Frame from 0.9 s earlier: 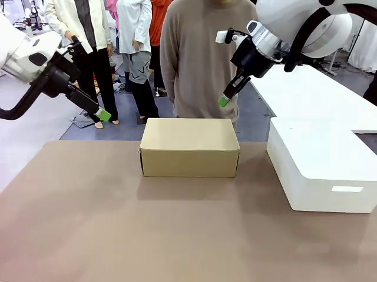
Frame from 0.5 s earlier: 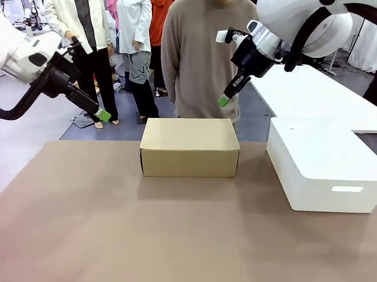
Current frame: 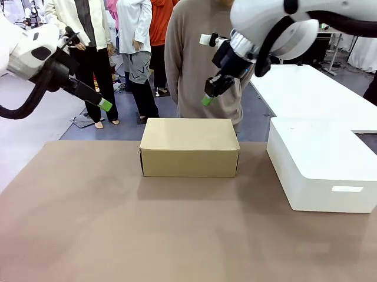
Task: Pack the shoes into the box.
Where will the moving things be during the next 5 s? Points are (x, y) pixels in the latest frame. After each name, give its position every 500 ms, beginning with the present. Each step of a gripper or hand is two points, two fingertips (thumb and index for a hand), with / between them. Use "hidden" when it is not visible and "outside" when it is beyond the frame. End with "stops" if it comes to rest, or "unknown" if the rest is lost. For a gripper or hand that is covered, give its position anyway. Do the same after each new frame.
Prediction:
brown cardboard shoe box: (190, 147) (190, 147) (190, 147) (190, 147) (190, 147) (190, 147) (190, 147) (190, 147) (190, 147) (200, 123) (239, 73)
hand on the left: outside outside outside outside outside outside (161, 126)/(157, 133) (145, 121)/(144, 130) (143, 120)/(140, 131) (156, 102)/(151, 117) (191, 59)/(193, 76)
hand on the right: outside outside outside outside outside outside (250, 139)/(254, 143) (248, 129)/(248, 134) (237, 123)/(242, 133) (239, 100)/(249, 117) (264, 57)/(271, 76)
robot's left gripper: (110, 108)/(95, 100) (104, 109)/(86, 100) stops
robot's right gripper: (205, 104)/(205, 105) (196, 106)/(196, 106) (194, 113)/(194, 113) (194, 123)/(194, 123) (194, 125)/(194, 125) (196, 113)/(196, 113) (202, 115)/(202, 115) (222, 122)/(219, 123) (250, 136)/(236, 142) (265, 138)/(244, 147) (269, 140)/(248, 150)

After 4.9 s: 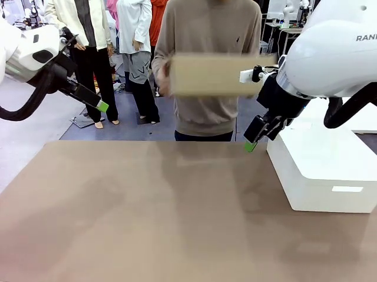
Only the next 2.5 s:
brown cardboard shoe box: (221, 75) (309, 62) (312, 97) stops
hand on the left: (168, 63)/(168, 84) (284, 39)/(295, 45) outside outside outside (173, 129)/(168, 132)
hand on the right: (264, 57)/(271, 76) outside outside outside outside (242, 120)/(245, 122)

